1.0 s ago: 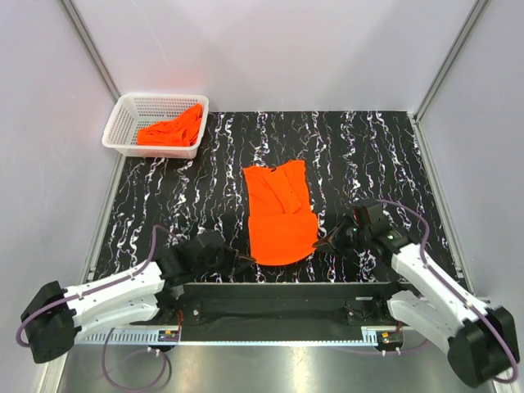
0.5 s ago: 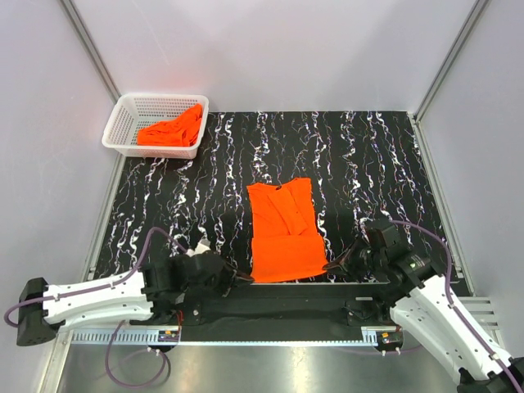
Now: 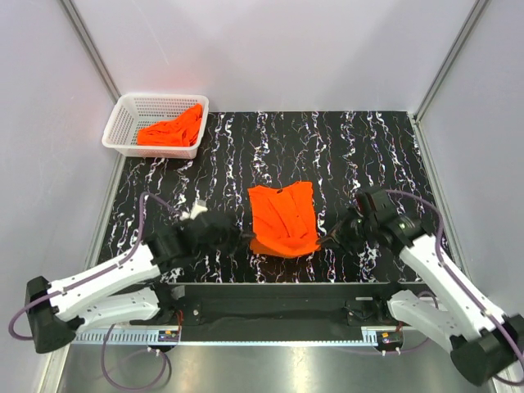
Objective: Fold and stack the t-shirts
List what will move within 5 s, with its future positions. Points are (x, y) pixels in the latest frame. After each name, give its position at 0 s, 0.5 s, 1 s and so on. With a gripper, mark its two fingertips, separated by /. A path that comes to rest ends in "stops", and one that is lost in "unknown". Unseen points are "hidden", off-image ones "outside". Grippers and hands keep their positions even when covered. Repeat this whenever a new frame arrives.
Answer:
orange t-shirt: (283, 220) (282, 212) (280, 205) (279, 199) (278, 198) (279, 197) (282, 190) stops
robot's left gripper: (253, 234)/(253, 234) (244, 199)/(244, 199) (247, 181)/(247, 181) (246, 177)/(246, 177) (234, 171)/(244, 164) (263, 177)/(267, 174) (267, 185)/(272, 181) (283, 166)/(286, 162) (280, 165)/(284, 161) (285, 181)/(289, 178) (282, 203)/(287, 200)
robot's right gripper: (319, 243)/(319, 243) (314, 194)/(314, 194) (312, 182)/(312, 182) (310, 178)/(310, 178) (314, 165)/(322, 172) (291, 174)/(292, 176) (293, 165)/(295, 170) (299, 175)/(301, 179) (301, 194)/(302, 195) (298, 210)/(299, 210) (306, 181)/(313, 190)

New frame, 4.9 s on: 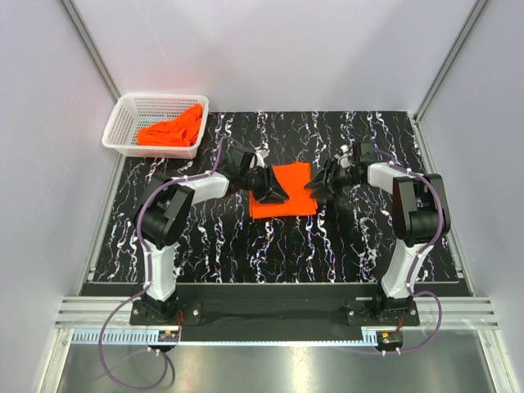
orange t-shirt: (282, 191) (282, 191) (282, 191) (282, 191) (296, 197) (346, 183) (377, 156) (386, 143) (390, 134) stops
robot's left gripper: (284, 200)/(288, 197) (276, 200)/(281, 197) (266, 201)/(272, 197) (260, 199)/(265, 195) (244, 211)/(249, 208) (242, 218)/(248, 215) (249, 214)/(255, 211) (252, 210)/(258, 207) (253, 209)/(259, 206) (253, 210)/(259, 207) (244, 228)/(252, 222)
robot's right gripper: (305, 188)/(311, 196) (304, 161)/(316, 171) (303, 164)/(312, 170) (302, 175)/(302, 176) (319, 187)/(319, 187) (375, 175)/(375, 175) (399, 144)/(399, 144) (405, 128)/(405, 128) (409, 119)/(409, 119) (402, 110)/(417, 118) (353, 98)/(373, 109)

